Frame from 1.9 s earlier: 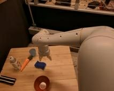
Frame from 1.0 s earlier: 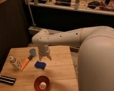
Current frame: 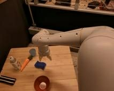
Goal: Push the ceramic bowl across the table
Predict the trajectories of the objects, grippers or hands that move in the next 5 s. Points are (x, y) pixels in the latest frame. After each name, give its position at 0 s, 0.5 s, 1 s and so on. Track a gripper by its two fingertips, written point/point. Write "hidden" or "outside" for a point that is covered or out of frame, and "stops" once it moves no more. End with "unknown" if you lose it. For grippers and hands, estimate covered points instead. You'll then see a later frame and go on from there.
robot's right gripper: (40, 60)/(51, 59) (40, 60)/(51, 59) (35, 64)/(46, 60) (30, 73)/(39, 65) (28, 76)/(36, 67) (30, 77)/(38, 68) (33, 77)/(42, 68) (36, 78)/(45, 70) (40, 78)/(49, 71) (41, 78)/(50, 71) (42, 78)/(51, 71)

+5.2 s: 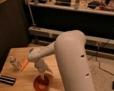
red-brown ceramic bowl: (41, 83) (46, 74) (53, 70) (54, 69) (55, 69) (55, 69) (55, 69) (60, 69) (66, 67) (69, 66) (69, 66)
robot's right gripper: (43, 78)/(51, 72) (51, 73)/(60, 68) (59, 67)/(68, 64) (52, 64)/(62, 63) (36, 66)/(47, 64) (34, 74)/(45, 69) (36, 76)/(46, 71) (42, 76)/(52, 72) (50, 74)/(60, 71) (52, 71)/(62, 69) (49, 71)/(59, 70)

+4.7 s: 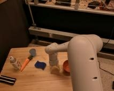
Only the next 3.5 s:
red-brown ceramic bowl: (69, 66) (69, 66) (73, 66) (77, 66) hidden hidden hidden hidden
robot's right gripper: (50, 71)/(59, 69) (50, 71)/(59, 71) (55, 70)/(64, 69) (58, 67)/(68, 66) stops

